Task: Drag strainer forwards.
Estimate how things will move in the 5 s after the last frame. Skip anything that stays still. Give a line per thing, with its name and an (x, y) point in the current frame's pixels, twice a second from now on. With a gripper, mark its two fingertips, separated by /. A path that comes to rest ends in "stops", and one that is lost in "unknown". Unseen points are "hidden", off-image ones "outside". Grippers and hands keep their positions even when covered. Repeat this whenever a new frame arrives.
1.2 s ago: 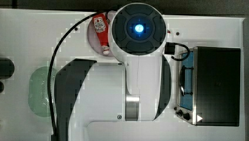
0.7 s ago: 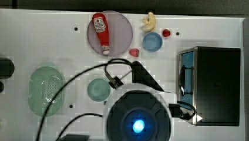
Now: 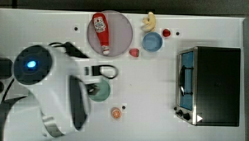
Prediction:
green oval strainer: (47, 92) (47, 92) (47, 92) (47, 92) (46, 90) (46, 84) (47, 73) (48, 61) (47, 53) (47, 50) (47, 50)
gripper: (89, 87)/(71, 72) (63, 92)/(52, 76) (51, 91)/(44, 75) (52, 90)/(50, 73) (50, 89)/(48, 73) (47, 80)/(45, 64) (47, 67)/(46, 51) (50, 57)/(49, 41) (47, 49)/(46, 33) (47, 46)/(46, 29) (51, 58)/(49, 41)

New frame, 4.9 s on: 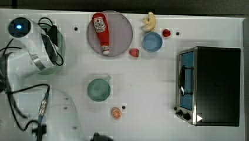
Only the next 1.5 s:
gripper: (50, 57)/(50, 40) (49, 55)/(44, 34) (95, 57)/(84, 36) (143, 68)/(131, 48)

